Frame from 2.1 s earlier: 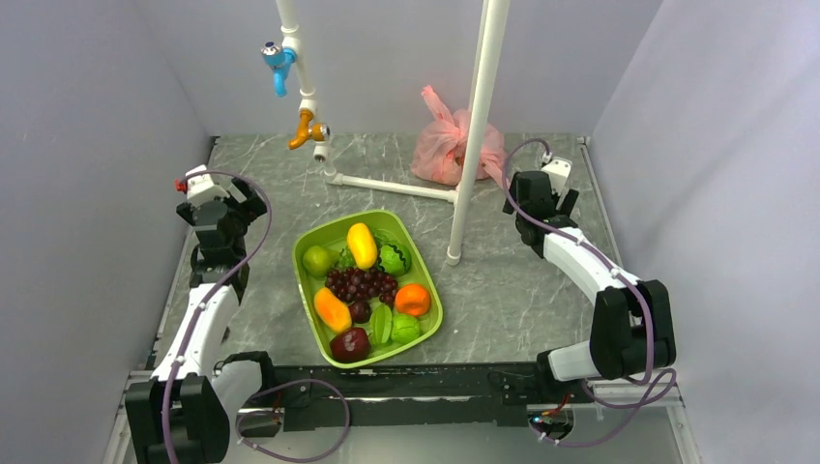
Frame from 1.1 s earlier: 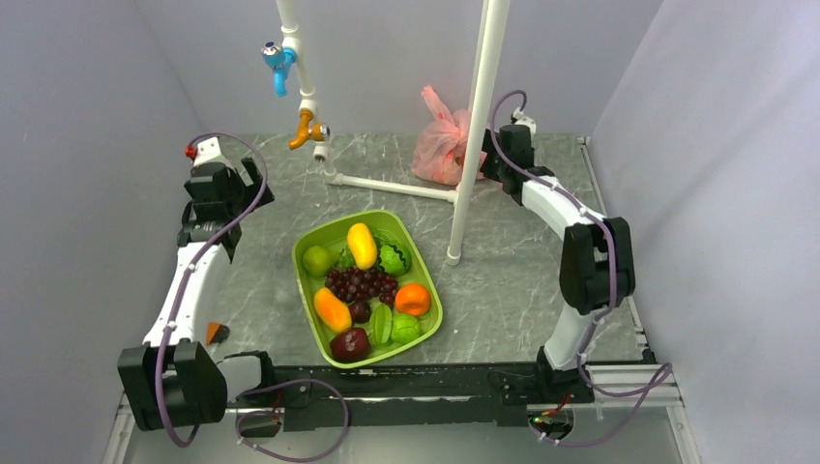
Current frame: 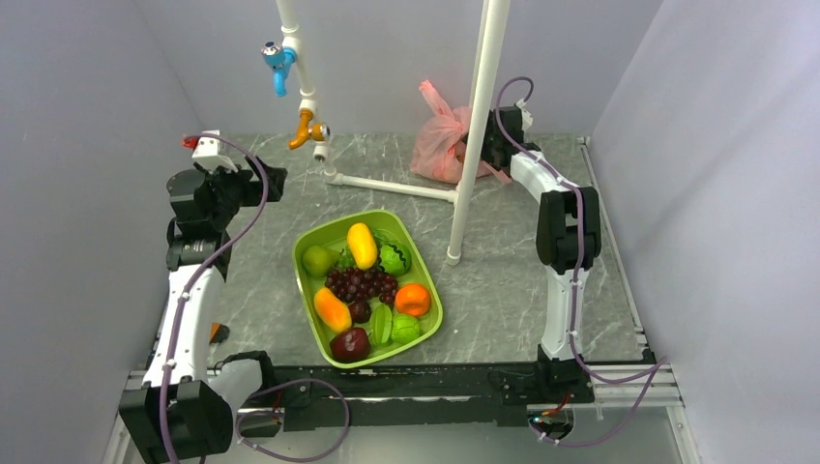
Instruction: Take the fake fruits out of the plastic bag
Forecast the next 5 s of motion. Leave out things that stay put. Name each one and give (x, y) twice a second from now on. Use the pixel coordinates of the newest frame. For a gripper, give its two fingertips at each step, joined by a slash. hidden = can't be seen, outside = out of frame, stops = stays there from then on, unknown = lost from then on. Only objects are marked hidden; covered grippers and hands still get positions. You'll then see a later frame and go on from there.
pink plastic bag: (451, 145) (451, 145) (452, 147) (452, 148) (449, 151) (453, 160) (466, 181) (485, 223) (509, 272) (525, 296) (523, 299)
robot's left gripper: (252, 172)/(284, 170) (277, 169)/(305, 174) (306, 179)/(332, 189) (317, 184)/(343, 197) (325, 190)/(350, 203) (335, 193)/(360, 208) (375, 198)/(397, 216) (399, 204)/(422, 213) (449, 276)/(467, 300) (482, 279)/(503, 310) (499, 279)/(518, 308)
robot's right gripper: (464, 139)/(485, 156) (471, 152)/(473, 153) (469, 142)/(479, 148) (458, 124)/(483, 132) (463, 138)/(467, 139) (468, 139)/(468, 139) (472, 168)/(472, 168) (522, 193)/(523, 193) (522, 252)/(522, 252) (513, 277)/(535, 287) (540, 291)/(546, 294)

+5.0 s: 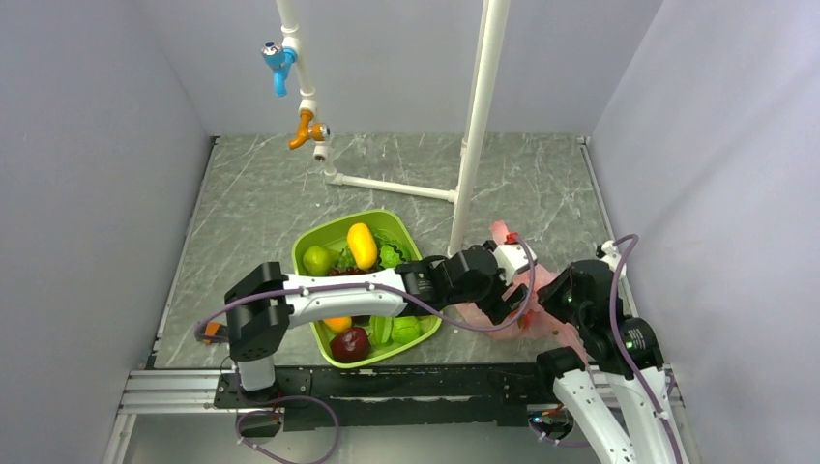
pink plastic bag: (523, 299) (524, 296) (516, 296) (517, 294) (515, 292) (513, 291) (510, 293) (511, 294) (510, 295) (507, 296) (502, 294)
robot's left gripper: (498, 278)/(518, 307) (513, 278)/(524, 292) (485, 287)/(485, 287) (473, 286)/(473, 286) (476, 280)/(476, 280) (479, 284)/(479, 284) (480, 294)/(480, 294) (479, 300)/(479, 300) (481, 300)/(481, 300) (474, 302)/(475, 303) (498, 262)/(513, 283)
robot's right gripper: (540, 291)/(546, 294) (541, 288)/(541, 288) (556, 282)/(556, 283) (562, 262)/(578, 274) (537, 280)/(566, 297) (524, 270)/(539, 286) (540, 266)/(545, 273) (534, 265)/(546, 276) (523, 271)/(535, 282) (539, 272)/(540, 272) (528, 267)/(529, 267)

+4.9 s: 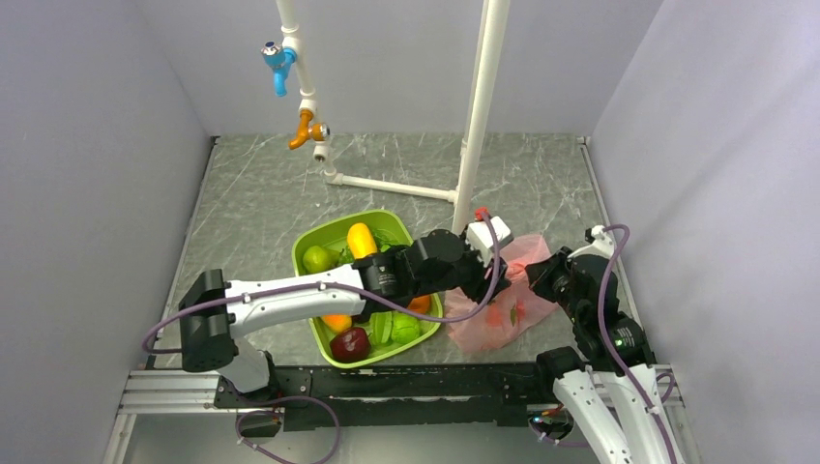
pink plastic bag: (502, 294) (501, 297) (504, 294) (514, 291) (514, 289) (518, 286) (531, 280) (537, 281) (529, 284) (527, 277) (523, 269)
robot's left gripper: (494, 263)/(510, 284) (501, 280)/(505, 289) (482, 275)/(482, 275) (474, 271)/(474, 271) (475, 267)/(475, 267) (477, 272)/(477, 272) (474, 283)/(474, 283) (465, 256)/(487, 277) (458, 241)/(484, 259) (448, 236)/(448, 236) (454, 252)/(454, 252)
robot's right gripper: (529, 267)/(529, 267) (528, 267)/(528, 267) (548, 265)/(549, 265) (574, 262)/(580, 266) (532, 246)/(570, 262) (516, 269)/(544, 293) (569, 246)/(571, 248) (550, 245)/(552, 246) (547, 250)/(549, 251) (581, 221)/(586, 223) (559, 249)/(578, 257)

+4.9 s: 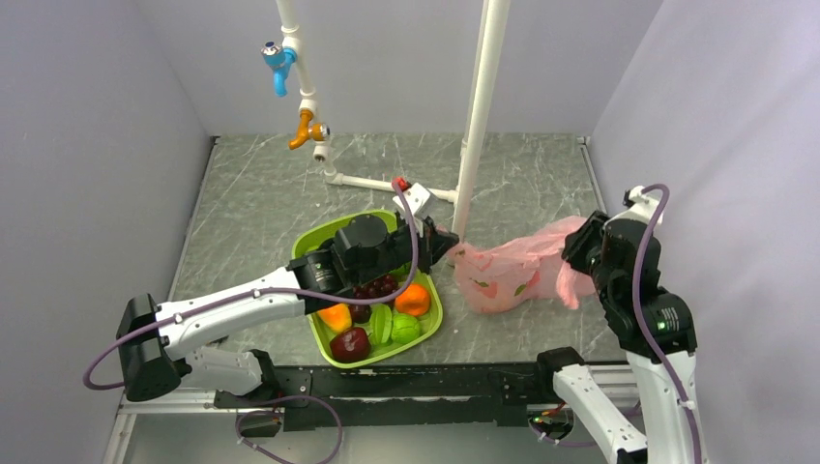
pink plastic bag: (523, 268) (521, 275) (515, 284) (511, 292) (508, 296) (510, 299) (510, 304) (508, 298) (509, 291) (510, 292) (506, 298)
robot's left gripper: (458, 238)/(458, 238) (446, 262)/(446, 262) (444, 265)/(444, 265) (446, 266)/(446, 266) (431, 267)/(444, 278) (480, 262)/(490, 280) (484, 295)/(491, 302) (468, 296)/(475, 301) (465, 302)/(473, 307) (468, 304)/(479, 310) (456, 291)/(469, 297)
robot's right gripper: (569, 236)/(581, 241) (554, 261)/(592, 272) (509, 252)/(530, 253) (504, 290)/(515, 295) (513, 294)/(522, 302) (498, 295)/(500, 296) (483, 310)/(483, 310) (500, 297)/(500, 297) (506, 259)/(520, 269) (494, 260)/(510, 266) (500, 312)/(505, 317)

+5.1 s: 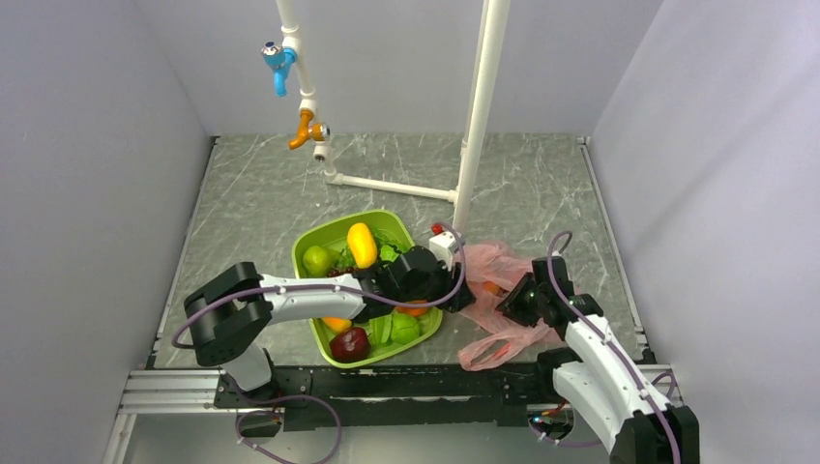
pink plastic bag: (505, 300) (507, 302) (505, 287) (507, 283) (510, 286) (509, 291) (511, 294) stops
red fake fruit: hidden hidden (519, 272) (519, 272) (519, 272) (520, 277) (520, 282) (520, 282) (520, 285) (519, 288) hidden
robot's left gripper: (462, 292)/(475, 300) (502, 292)/(511, 301) (469, 301)/(481, 308) (461, 303)/(473, 310) (462, 306)/(475, 313) (464, 304)/(476, 311) (458, 302)/(470, 308) (460, 303)/(472, 309) (460, 303)/(473, 309) (486, 293)/(499, 306) (513, 281)/(522, 294)
robot's right gripper: (499, 307)/(504, 311) (515, 290)/(520, 295) (512, 257)/(534, 279) (524, 196)/(554, 219) (513, 231)/(542, 251) (521, 274)/(552, 302) (553, 295)/(571, 320) (517, 240)/(537, 252) (541, 295)/(553, 310) (537, 298)/(549, 314) (540, 289)/(553, 307)

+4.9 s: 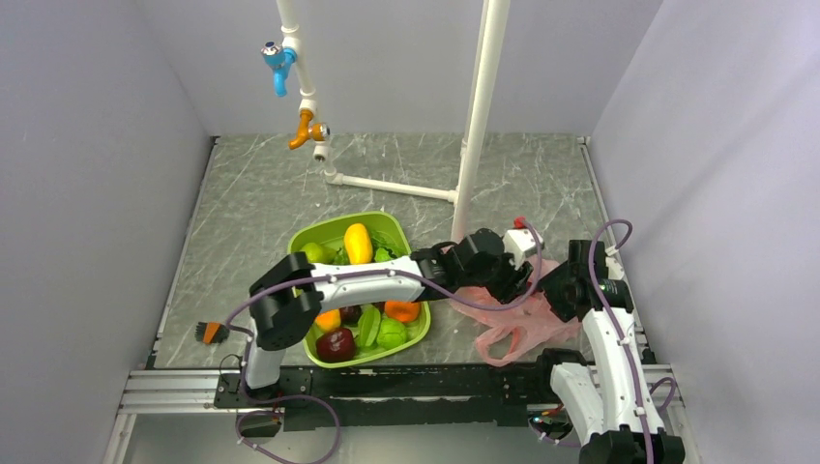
pink plastic bag: (511, 300) (508, 294) (507, 291) (509, 289) (510, 292) (505, 300) (500, 301) (505, 287) stops
red fake fruit: hidden (528, 286) hidden hidden hidden hidden hidden (518, 273) hidden (518, 270) (518, 270)
robot's left gripper: (517, 277)/(527, 291) (502, 276)/(511, 291) (491, 265)/(506, 285) (476, 252)/(494, 272) (462, 264)/(481, 282) (450, 285)/(470, 299) (459, 281)/(479, 294) (457, 287)/(478, 299) (448, 293)/(468, 304) stops
robot's right gripper: (540, 289)/(553, 307) (540, 289)/(553, 307) (537, 290)/(550, 307) (531, 297)/(542, 313) (528, 276)/(546, 297) (491, 265)/(512, 275) (483, 309)/(490, 313) (509, 263)/(531, 284) (538, 222)/(570, 246) (508, 239)/(543, 251) (481, 265)/(506, 269)

